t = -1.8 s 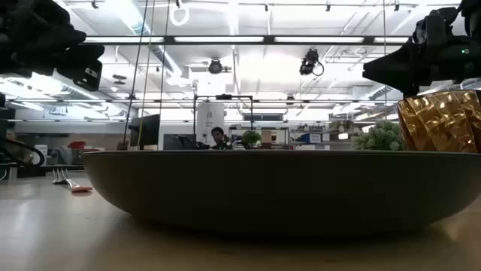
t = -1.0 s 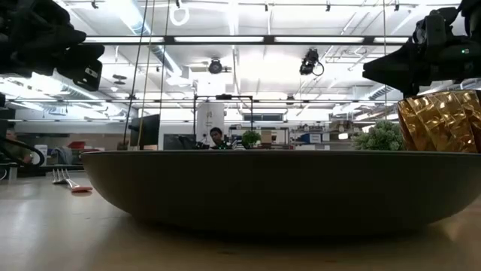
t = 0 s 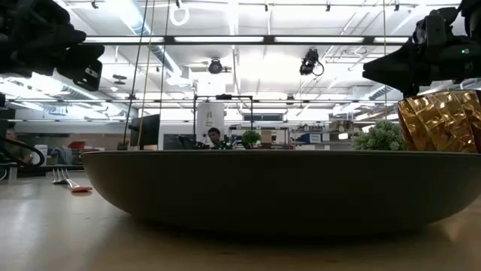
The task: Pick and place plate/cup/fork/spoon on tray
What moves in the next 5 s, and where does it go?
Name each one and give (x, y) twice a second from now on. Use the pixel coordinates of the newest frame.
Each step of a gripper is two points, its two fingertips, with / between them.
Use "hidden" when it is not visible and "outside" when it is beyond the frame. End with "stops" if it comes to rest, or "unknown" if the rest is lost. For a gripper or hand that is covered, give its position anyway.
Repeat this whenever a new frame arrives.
shiny gold cup: (446, 140) (446, 140) (446, 140) (446, 140) (446, 140) (446, 140) (446, 140) (436, 138) (419, 135) (401, 132) (366, 129)
robot's left gripper: (103, 49)/(85, 36) (110, 51)/(95, 36) (130, 38)/(126, 32) (146, 36)/(145, 29) (188, 42)/(190, 36) (232, 71)/(234, 65) (256, 85)/(257, 77) (239, 92)/(239, 83) (232, 90)/(233, 81) (235, 81)/(236, 72) (254, 80)/(257, 66)
robot's right gripper: (361, 68)/(361, 74) (361, 68)/(361, 74) (361, 67)/(361, 74) (364, 49)/(362, 59) (369, 41)/(363, 54) (358, 56)/(359, 62) (408, 107)/(414, 111) (458, 119)/(463, 123) (471, 127)/(466, 132) (431, 140)/(425, 144) (393, 148)/(387, 151)

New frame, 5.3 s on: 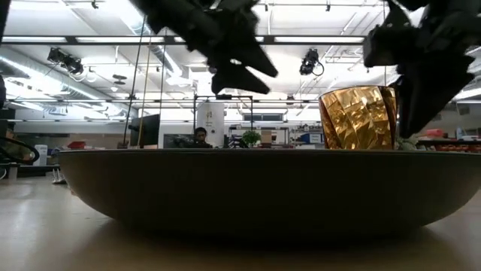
dark shallow plate: (274, 194) (274, 194) (268, 195) (263, 195) (253, 196) (244, 197) stops
shiny gold cup: (359, 129) (359, 129) (354, 127) (349, 125) (344, 124) (340, 123) (339, 115) (316, 116) (277, 127) (238, 138) (244, 142)
robot's left gripper: (270, 93)/(278, 76) (311, 94)/(327, 75) (317, 114)/(334, 100) (318, 118)/(327, 111) (320, 117)/(322, 115) (324, 114)/(325, 113) (325, 112)/(325, 111) (299, 66)/(299, 65) (234, 111)/(235, 110) (206, 137)/(206, 137) (253, 135)/(253, 134)
robot's right gripper: (407, 134)/(400, 138) (447, 129)/(437, 132) (448, 112)/(438, 116) (444, 110)/(434, 114) (440, 106)/(432, 111) (434, 84)/(427, 93) (427, 66)/(421, 77) (423, 65)/(417, 75) (406, 65)/(400, 72) (389, 67)/(385, 73) (379, 62)/(377, 68)

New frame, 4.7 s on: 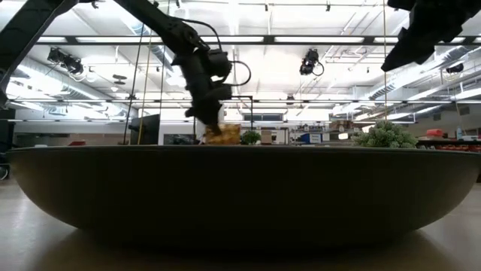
shiny gold cup: (222, 142) (259, 141) (267, 142) (268, 144) (277, 144) (288, 144) (300, 144) (302, 144) (307, 144) (316, 144) (322, 144)
robot's left gripper: (223, 133)/(224, 133) (258, 133)/(258, 132) (257, 120)/(261, 117) (235, 139)/(237, 138) (263, 135)/(266, 134) (266, 144)/(269, 145) (282, 133)/(282, 133) (285, 136)/(286, 136) (289, 129)/(290, 129) (304, 139)/(304, 139) (296, 148)/(296, 148)
robot's right gripper: (385, 65)/(382, 70) (378, 62)/(375, 68) (378, 62)/(375, 68) (375, 60)/(373, 66) (374, 57)/(371, 64) (373, 54)/(370, 61) (373, 53)/(370, 60) (372, 49)/(368, 57) (370, 46)/(366, 54) stops

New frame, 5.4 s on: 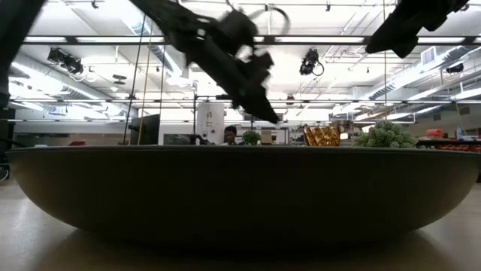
robot's left gripper: (278, 119)/(278, 119) (246, 45)/(246, 44) (241, 7)/(241, 7) (240, 12)/(240, 11) (238, 17)/(238, 16) (238, 17)/(238, 17) (238, 17)/(238, 16) (225, 48)/(225, 47) (233, 70)/(233, 69) (245, 84)/(245, 83) (199, 77)/(200, 76)
robot's right gripper: (370, 44)/(366, 52) (351, 42)/(351, 48) (350, 35)/(349, 42) (347, 29)/(347, 37) (347, 29)/(347, 37) (347, 29)/(347, 37) (347, 29)/(347, 37) (347, 29)/(347, 37) (347, 28)/(346, 36) (346, 26)/(345, 34) (344, 21)/(343, 30)

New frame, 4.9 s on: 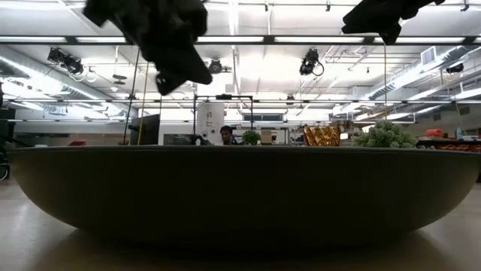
fork with red handle: hidden hidden hidden hidden hidden hidden (47, 185) (42, 171) hidden (184, 148) hidden
robot's left gripper: (208, 80)/(208, 79) (164, 98)/(165, 97) (107, 129)/(118, 125) (76, 160)/(92, 157) (52, 172)/(77, 172) (44, 188)/(72, 187) (53, 190)/(61, 191) (47, 179)/(50, 179) (111, 131)/(114, 131) (189, 147)/(192, 146) (197, 179)/(200, 179)
robot's right gripper: (344, 22)/(343, 30) (341, 15)/(340, 22) (339, 3)/(337, 12) (348, 13)/(344, 22) (349, 15)/(344, 24) (347, 9)/(342, 18) (347, 7)/(342, 17) (347, 7)/(342, 17) outside/(340, 10) outside/(340, 6) outside/(340, 3)

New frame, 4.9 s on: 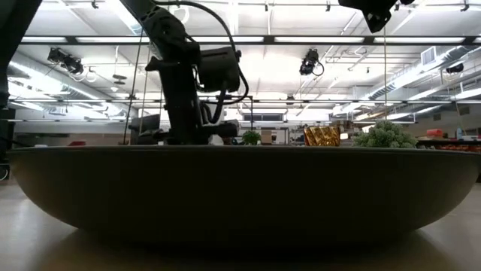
spoon with tan handle: hidden hidden hidden hidden hidden hidden hidden hidden (111, 132) (162, 132) hidden
robot's left gripper: (197, 178)/(199, 178) (194, 178)/(205, 177) (174, 139)/(189, 138) (26, 128)/(53, 130) outside outside outside outside (120, 134)/(130, 134) (175, 140)/(183, 140) (180, 172)/(187, 172)

